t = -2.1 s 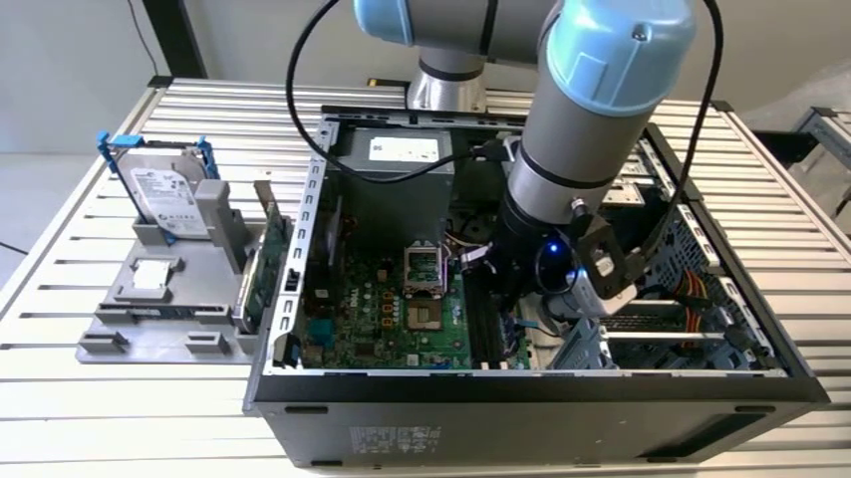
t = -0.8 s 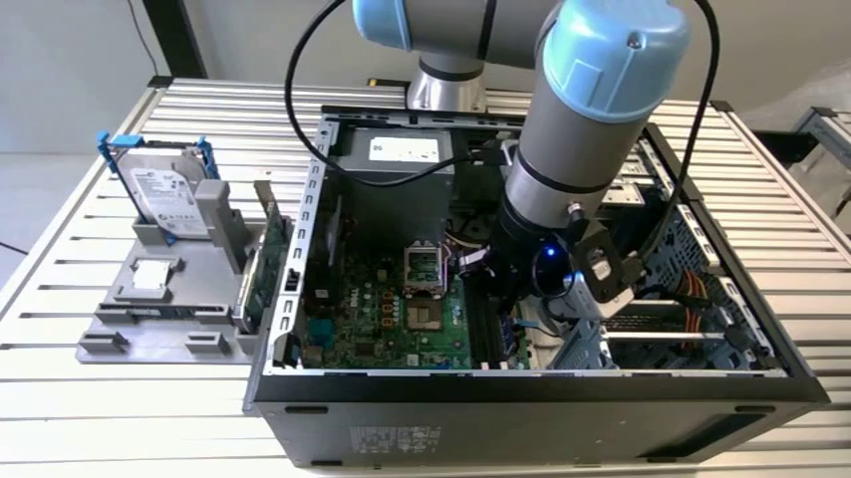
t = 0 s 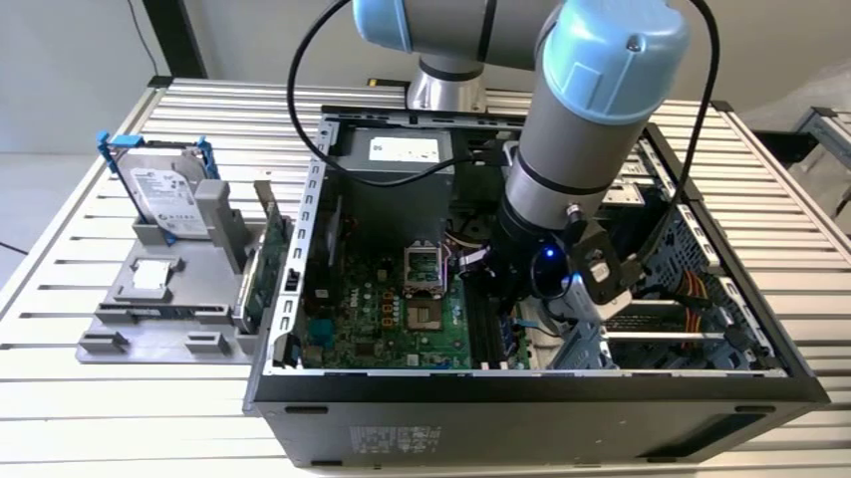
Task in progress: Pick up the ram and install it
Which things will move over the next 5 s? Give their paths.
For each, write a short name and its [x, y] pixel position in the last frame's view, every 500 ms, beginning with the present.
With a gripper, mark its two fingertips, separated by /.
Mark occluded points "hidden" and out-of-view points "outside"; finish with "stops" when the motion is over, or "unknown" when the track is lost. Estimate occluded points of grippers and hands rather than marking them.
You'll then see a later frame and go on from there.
gripper: [502, 309]/[502, 309] [502, 309]/[502, 309] [502, 309]/[502, 309] [502, 309]/[502, 309] [502, 309]/[502, 309] [503, 308]/[503, 308] [501, 308]/[501, 308] [498, 308]/[498, 308] [497, 309]/[497, 309] [497, 309]/[497, 309] [536, 304]/[462, 302]

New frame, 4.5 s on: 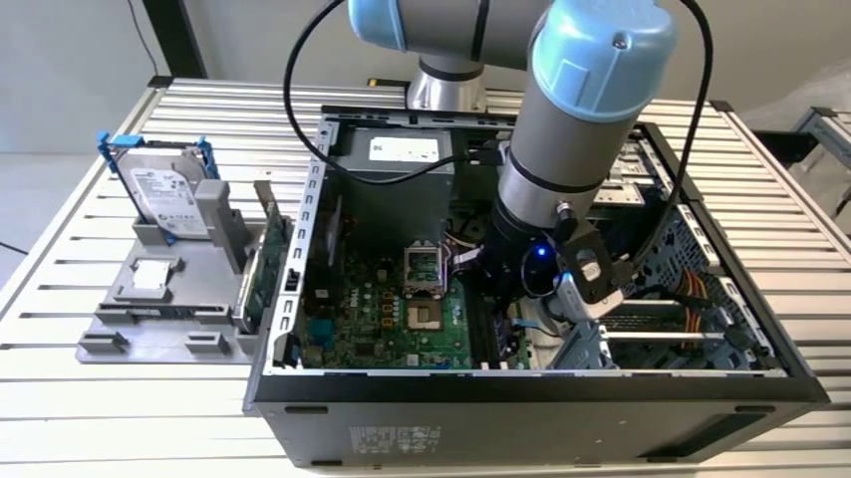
gripper: [497, 309]/[497, 309] [536, 304]/[462, 302] [538, 299]/[464, 298] [540, 296]/[464, 294] [540, 295]/[464, 294] [540, 296]/[464, 294] [539, 297]/[464, 296] [524, 300]/[477, 300] [499, 304]/[499, 304] stops

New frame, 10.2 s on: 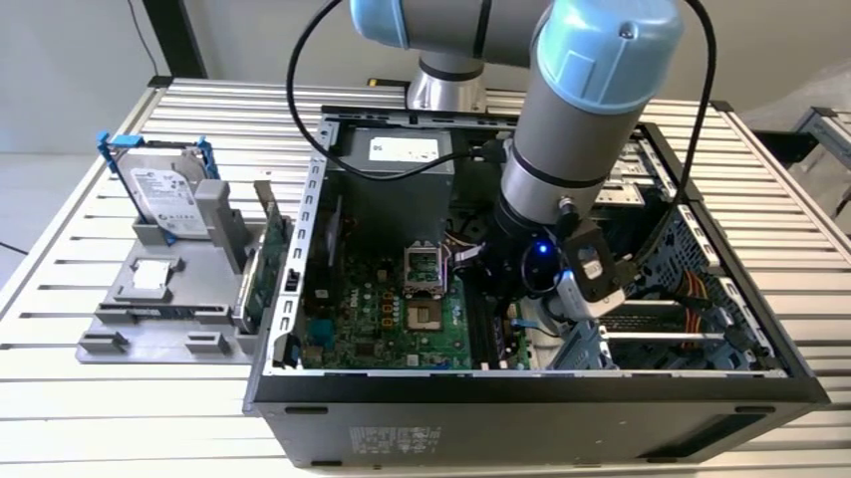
gripper: [498, 310]/[498, 310] [498, 310]/[498, 310] [498, 310]/[498, 310] [537, 306]/[463, 302] [541, 299]/[465, 295] [543, 296]/[466, 292] [502, 300]/[502, 300] stops

